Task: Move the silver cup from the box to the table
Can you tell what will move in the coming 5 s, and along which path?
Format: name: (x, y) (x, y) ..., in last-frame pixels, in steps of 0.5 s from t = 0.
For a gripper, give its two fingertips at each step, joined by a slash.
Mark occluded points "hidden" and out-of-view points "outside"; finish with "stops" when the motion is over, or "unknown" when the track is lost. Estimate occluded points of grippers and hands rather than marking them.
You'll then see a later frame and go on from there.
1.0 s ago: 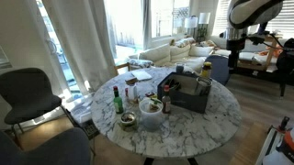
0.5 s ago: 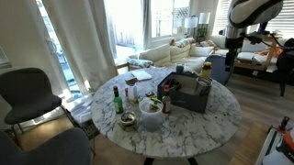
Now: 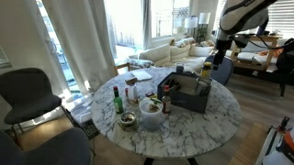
silver cup: (202, 89) (202, 89) (202, 90) (202, 90) (202, 90) (200, 88) (199, 79) (191, 84) (182, 94) (183, 95) (190, 103)
gripper: (219, 64)/(215, 70) (214, 74)/(210, 79) (209, 75)/(205, 81) (201, 84)/(197, 89) (200, 87)/(199, 89) (201, 83)/(201, 83) (203, 73)/(203, 73) (198, 76)/(198, 77) (186, 89)/(187, 89) (188, 89)/(188, 89) (191, 101)/(191, 102)

